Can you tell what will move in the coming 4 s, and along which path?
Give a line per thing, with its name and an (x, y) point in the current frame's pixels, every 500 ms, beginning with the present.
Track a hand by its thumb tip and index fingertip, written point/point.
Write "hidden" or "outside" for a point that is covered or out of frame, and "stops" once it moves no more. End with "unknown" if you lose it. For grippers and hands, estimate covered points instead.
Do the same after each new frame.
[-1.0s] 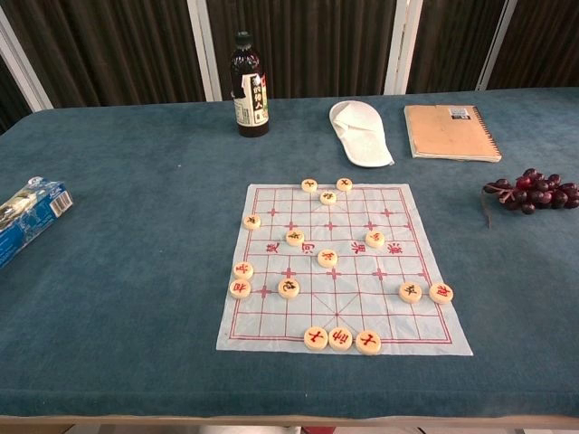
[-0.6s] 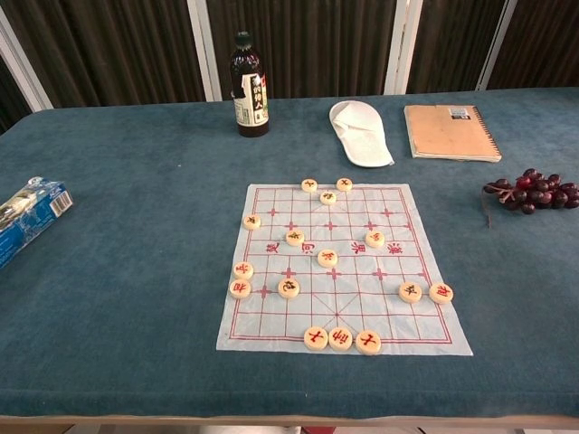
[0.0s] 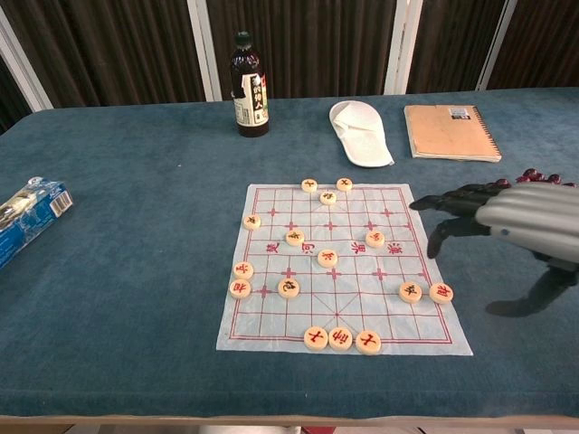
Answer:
round xiangqi piece with red elephant character: (441, 293) (441, 293) (441, 293) (442, 289) (412, 245) (387, 247) (379, 253) stops
right robot hand: (488, 308)/(432, 256) (464, 303)/(432, 272) (454, 304)/(430, 279) (450, 301)/(431, 282) (417, 256)/(401, 238) (391, 257)/(378, 240) (385, 261)/(368, 242) (429, 241)/(395, 207) (577, 177)/(533, 131)

